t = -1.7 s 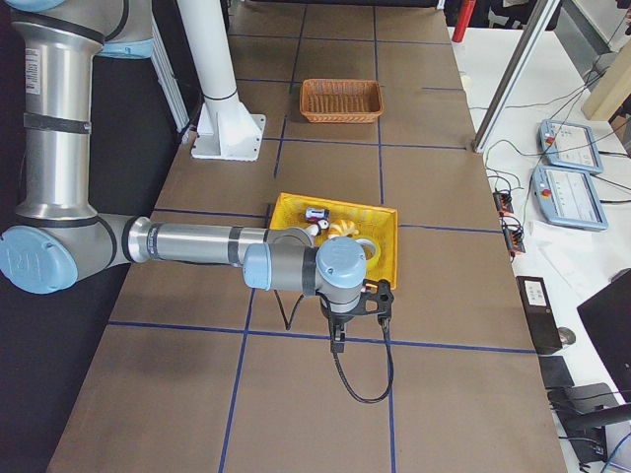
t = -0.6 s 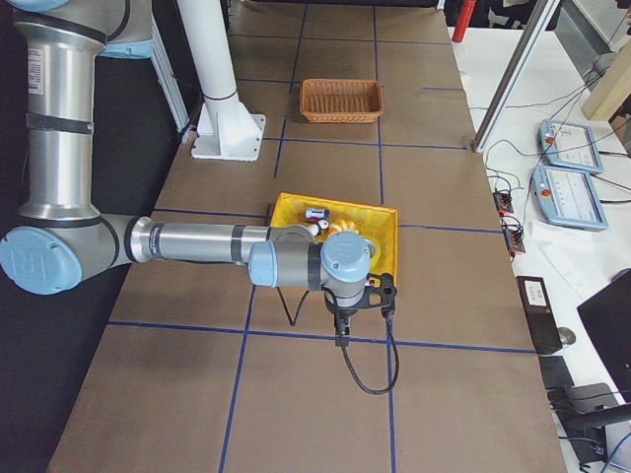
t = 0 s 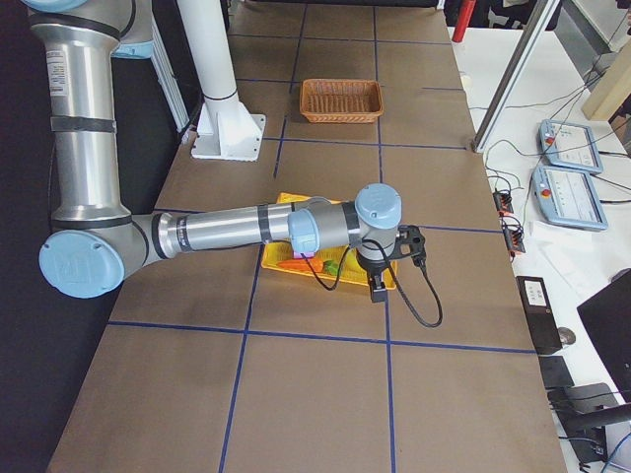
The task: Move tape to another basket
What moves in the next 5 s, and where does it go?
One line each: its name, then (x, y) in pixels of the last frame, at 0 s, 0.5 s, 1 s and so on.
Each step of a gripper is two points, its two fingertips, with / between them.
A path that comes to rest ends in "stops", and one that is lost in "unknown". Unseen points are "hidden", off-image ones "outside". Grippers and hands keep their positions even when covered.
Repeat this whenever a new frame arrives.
yellow tape roll: hidden hidden (365, 253) (365, 253) (365, 253) (365, 253) (369, 252) (383, 226) (392, 187) (387, 138) (376, 99)
robot's left gripper: outside outside outside outside outside outside outside outside outside (373, 9)/(372, 15) (366, 26)/(370, 25)
robot's right gripper: (370, 260)/(376, 292) (370, 249)/(370, 278) (375, 249)/(372, 276) (370, 249)/(368, 275) (363, 251)/(362, 276) (361, 255)/(359, 278) (361, 262)/(360, 267) (378, 240)/(377, 246) (389, 195)/(388, 200) (385, 145)/(383, 150) (374, 114)/(371, 120)

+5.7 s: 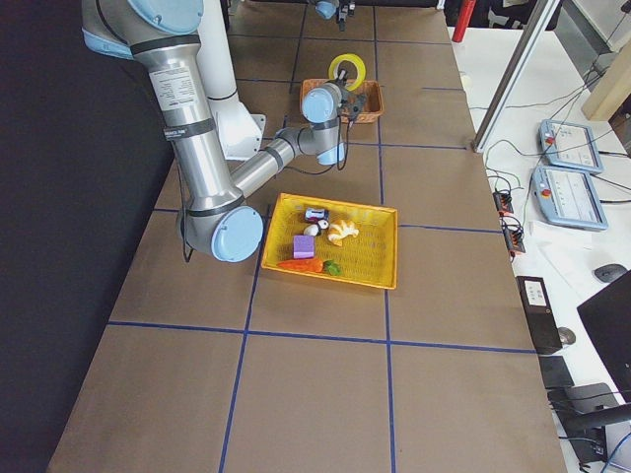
yellow tape roll: (347, 72) (333, 60) (318, 48) (308, 41) (302, 39) (298, 39) (298, 38) (301, 37) (312, 39) (324, 45) (330, 61)
robot's left gripper: (345, 33)/(353, 20) (327, 32)/(339, 11) (317, 34)/(330, 11) (304, 41)/(317, 19) (301, 41)/(315, 19) (301, 41)/(314, 19) (306, 35)/(308, 31) (307, 32)/(307, 31) (321, 30)/(322, 29) (329, 46)/(329, 46) (335, 68)/(335, 68)
robot's right gripper: (346, 85)/(344, 90) (326, 72)/(324, 77) (309, 54)/(307, 59) (302, 49)/(300, 55) (298, 51)/(296, 55) (294, 51)/(292, 56) (297, 43)/(292, 56) (300, 37)/(290, 62) (313, 45)/(304, 71) (348, 75)/(343, 103) (378, 119)/(376, 146)

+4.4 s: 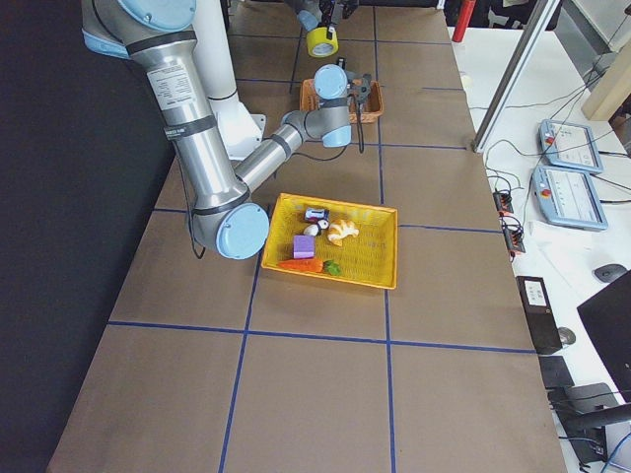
yellow tape roll: (322, 41) (329, 57) (333, 78) (336, 90) (339, 96) (341, 100) stops
robot's left gripper: (328, 41)/(328, 41) (334, 62)/(334, 62) (334, 88)/(334, 88) (338, 100)/(338, 100) (339, 97)/(340, 100) (345, 64)/(346, 73) (367, 26)/(366, 35) (370, 3)/(368, 11) outside/(363, 4) outside outside
robot's right gripper: (339, 67)/(333, 95) (373, 108)/(371, 135) (386, 152)/(390, 177) (386, 190)/(394, 215) (379, 205)/(387, 232) (368, 221)/(376, 250) (340, 270)/(347, 302) (339, 302)/(345, 337) (349, 301)/(351, 336) stops

